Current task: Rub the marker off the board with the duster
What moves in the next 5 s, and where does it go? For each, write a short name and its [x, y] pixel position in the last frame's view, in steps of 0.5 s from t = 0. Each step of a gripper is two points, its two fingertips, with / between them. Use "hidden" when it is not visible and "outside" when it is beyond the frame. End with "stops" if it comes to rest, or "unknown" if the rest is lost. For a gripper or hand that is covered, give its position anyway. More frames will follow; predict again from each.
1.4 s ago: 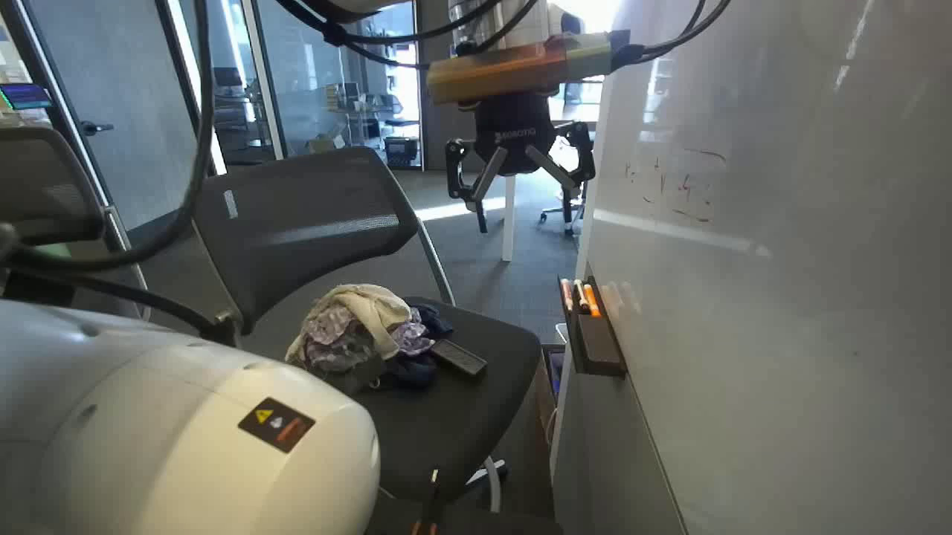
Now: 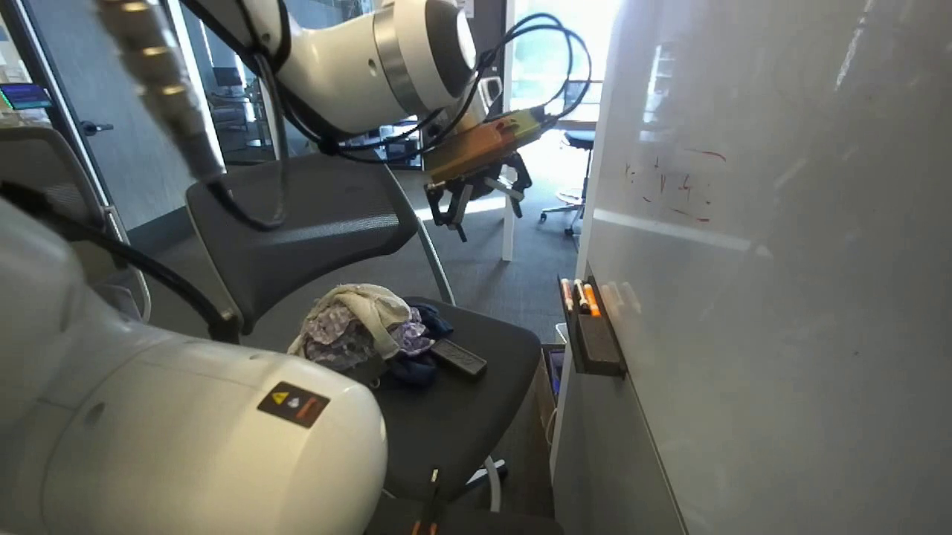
dark rectangular duster: [458, 357] [458, 357] [458, 357] [458, 357] [458, 357] [458, 357] [458, 357] [458, 357] [460, 356] [463, 353] [496, 322]
gripper: [518, 215]/[468, 238] [485, 252]/[451, 277] [480, 291]/[457, 316] [454, 323]/[432, 345] [457, 346]/[434, 367] [465, 342]/[441, 362] [464, 344]/[440, 362] [464, 343]/[440, 361] [457, 348]/[438, 362] [454, 349]/[440, 360] [489, 314]/[475, 326]

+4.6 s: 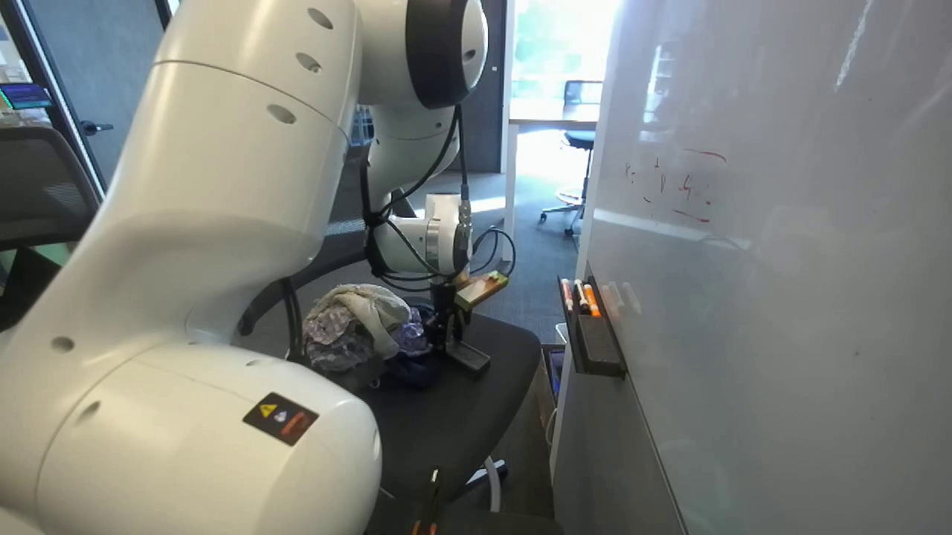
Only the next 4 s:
dark rectangular duster: [464, 352] [504, 313] [536, 266] [555, 236] [596, 213] [625, 204] [651, 200] [656, 226] [654, 264]
gripper: [456, 346]/[442, 357] [499, 304]/[483, 316] [536, 254]/[517, 270] [558, 223]/[536, 244] [597, 189]/[577, 217] [643, 190]/[628, 219] [648, 178]/[639, 208] [675, 124]/[671, 163] [665, 204]/[656, 236]

